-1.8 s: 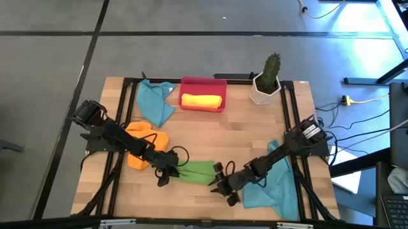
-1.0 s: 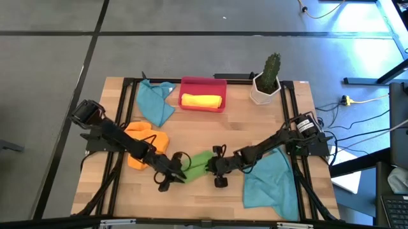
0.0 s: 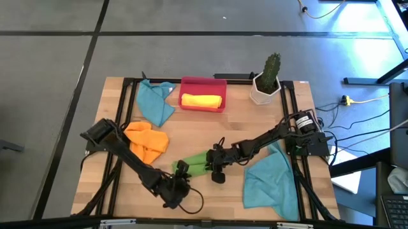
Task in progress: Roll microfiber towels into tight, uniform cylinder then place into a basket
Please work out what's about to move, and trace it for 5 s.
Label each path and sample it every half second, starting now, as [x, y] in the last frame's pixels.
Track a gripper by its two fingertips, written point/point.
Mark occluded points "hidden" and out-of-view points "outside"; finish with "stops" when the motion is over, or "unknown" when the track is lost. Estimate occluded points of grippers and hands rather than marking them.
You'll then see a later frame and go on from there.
robot's left gripper: [191, 176]/[190, 180] [192, 172]/[191, 176] [195, 171]/[193, 178] [196, 167]/[194, 176] [195, 165]/[194, 170] [193, 171]/[193, 171] [194, 175]/[194, 175] [194, 175]/[194, 175] [191, 175]/[191, 175] stops
robot's right gripper: [207, 170]/[207, 167] [207, 170]/[207, 168] [207, 171]/[207, 168] [207, 171]/[207, 168] [207, 172]/[208, 169] [209, 175]/[208, 171] [216, 183]/[214, 174] [217, 186]/[214, 176] [211, 180]/[210, 170] [206, 178]/[206, 170] [201, 170]/[201, 168]

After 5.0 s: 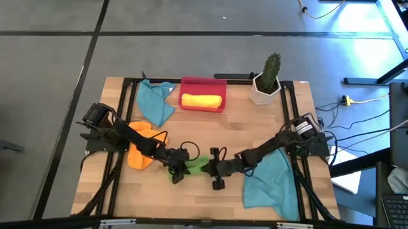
robot's left gripper: [190, 174]/[190, 174] [192, 172]/[192, 176] [192, 161]/[191, 169] [184, 172]/[182, 181] [183, 170]/[180, 178] [179, 166]/[177, 175] [178, 163]/[176, 174] [176, 166]/[174, 174] [175, 170]/[175, 171] stops
robot's right gripper: [201, 170]/[201, 168] [201, 162]/[201, 161] [203, 162]/[203, 161] [203, 162]/[203, 161] [203, 162]/[203, 161] [203, 162]/[203, 161] [203, 162]/[203, 161] [203, 162]/[203, 161] [204, 162]/[204, 161] [210, 175]/[208, 168] [211, 167]/[208, 158]

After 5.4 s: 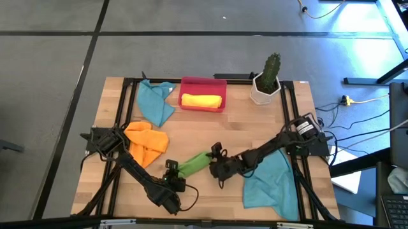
green microfiber towel: [194, 165] [198, 147] [202, 128] [206, 110] [205, 97] [204, 86] [204, 89] [203, 91] [203, 93] [205, 95] [206, 96]
robot's left gripper: [177, 173]/[177, 173] [178, 175]/[178, 175] [181, 156]/[181, 156] [190, 113]/[190, 113] [192, 91]/[192, 91] [190, 89]/[190, 89] [188, 93]/[188, 93] [185, 86]/[185, 91] [187, 86]/[186, 92] [186, 83]/[187, 88] [195, 92]/[196, 99]
robot's right gripper: [209, 161]/[207, 154] [207, 158]/[207, 158] [215, 146]/[215, 146] [223, 109]/[223, 108] [224, 89]/[224, 89] [222, 87]/[222, 86] [221, 92]/[221, 91] [220, 93]/[220, 93] [218, 100]/[218, 94] [218, 101]/[218, 91] [214, 117]/[213, 111]

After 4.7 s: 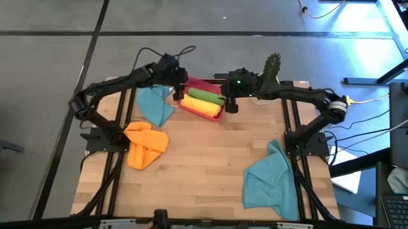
green microfiber towel: [206, 96] [206, 96] [205, 94] [201, 89] stops
teal microfiber towel: [272, 184] [272, 184] [272, 184] [272, 184] [272, 184] [272, 184] [272, 184] [272, 184] [264, 179] [247, 176] [245, 176]
robot's left gripper: [188, 81]/[189, 87] [200, 103]/[199, 110] [197, 117]/[197, 124] [198, 125]/[197, 132] [192, 144]/[192, 152] [193, 162]/[191, 169] [195, 156]/[194, 164] [195, 157]/[194, 164] [196, 156]/[195, 163] [201, 165]/[200, 172] [213, 172]/[211, 179]
robot's right gripper: [218, 99]/[219, 89] [213, 122]/[213, 119] [215, 114]/[215, 114] [213, 107]/[213, 107] [219, 131]/[219, 131] [242, 179]/[242, 178] [247, 204]/[245, 199] [248, 205]/[246, 200] [230, 184]/[230, 184] [212, 171]/[212, 171] [213, 173]/[213, 173]

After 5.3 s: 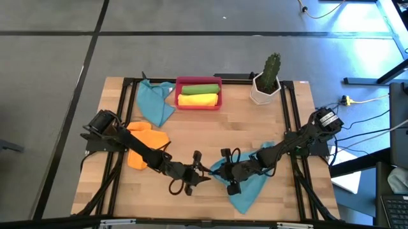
teal microfiber towel: [245, 176] [245, 176] [245, 176] [245, 176] [245, 176] [245, 176] [245, 176] [245, 171] [245, 166] [228, 154] [214, 148]
robot's left gripper: [212, 173]/[211, 178] [210, 175]/[210, 175] [210, 175]/[210, 175] [211, 173]/[211, 173] [212, 170]/[212, 170] [212, 168]/[212, 168] [212, 168]/[212, 168] [212, 168]/[212, 168] [214, 159]/[214, 159] [204, 129]/[204, 129] [188, 133]/[188, 133]
robot's right gripper: [213, 174]/[213, 174] [212, 176]/[212, 175] [213, 178]/[213, 177] [223, 184]/[220, 173] [242, 203]/[239, 189] [248, 217]/[243, 204] [245, 214]/[241, 204] [242, 206]/[242, 206] [245, 189]/[245, 189] [245, 148]/[245, 147] [241, 157]/[241, 156]

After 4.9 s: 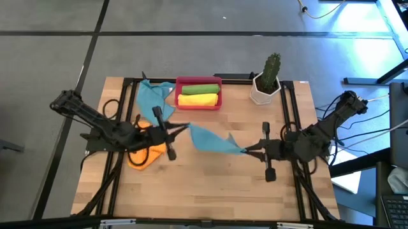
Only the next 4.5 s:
teal microfiber towel: [214, 141] [212, 180] [207, 161] [204, 144] [204, 142] [205, 141] [206, 140] [206, 139] [206, 142] [205, 147]
robot's left gripper: [190, 125]/[190, 125] [183, 157]/[183, 157] [176, 132]/[176, 132] [173, 119]/[173, 119] [175, 118]/[175, 118] [177, 137]/[177, 137] [178, 133]/[178, 133] [180, 112]/[180, 112] [186, 106]/[186, 106] [183, 131]/[183, 131]
robot's right gripper: [240, 152]/[240, 151] [241, 171]/[241, 170] [239, 142]/[239, 142] [236, 127]/[236, 127] [231, 123]/[231, 123] [233, 152]/[233, 152] [232, 148]/[232, 147] [235, 123]/[235, 123] [232, 119]/[232, 118] [231, 149]/[231, 149]

